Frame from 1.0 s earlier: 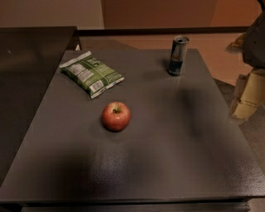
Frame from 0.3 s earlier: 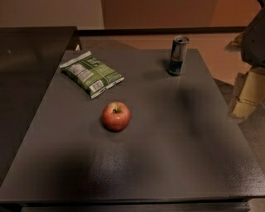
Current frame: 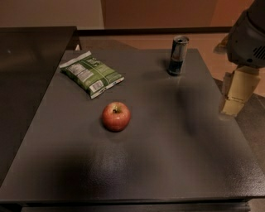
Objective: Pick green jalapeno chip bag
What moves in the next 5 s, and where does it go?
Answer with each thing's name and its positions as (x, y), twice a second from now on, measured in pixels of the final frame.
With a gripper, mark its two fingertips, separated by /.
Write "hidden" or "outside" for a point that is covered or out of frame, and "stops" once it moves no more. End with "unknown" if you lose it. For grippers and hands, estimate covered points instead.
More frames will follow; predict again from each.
robot gripper: (225, 117)/(217, 51) (199, 115)/(192, 54) (171, 109)/(168, 56) (154, 100)/(156, 54) (137, 90)/(144, 51) (122, 85)/(130, 49) (109, 82)/(118, 48) (101, 86)/(110, 53) (94, 88)/(102, 57) (94, 85)/(100, 64) (97, 81)/(101, 70)

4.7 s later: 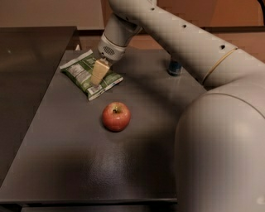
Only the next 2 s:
green jalapeno chip bag: (91, 75) (93, 72) (93, 65) (89, 54) (84, 35)
robot gripper: (94, 84)/(99, 66) (99, 79)/(102, 72) (100, 72)/(102, 68) (97, 60)/(99, 56) (93, 42)/(95, 38)

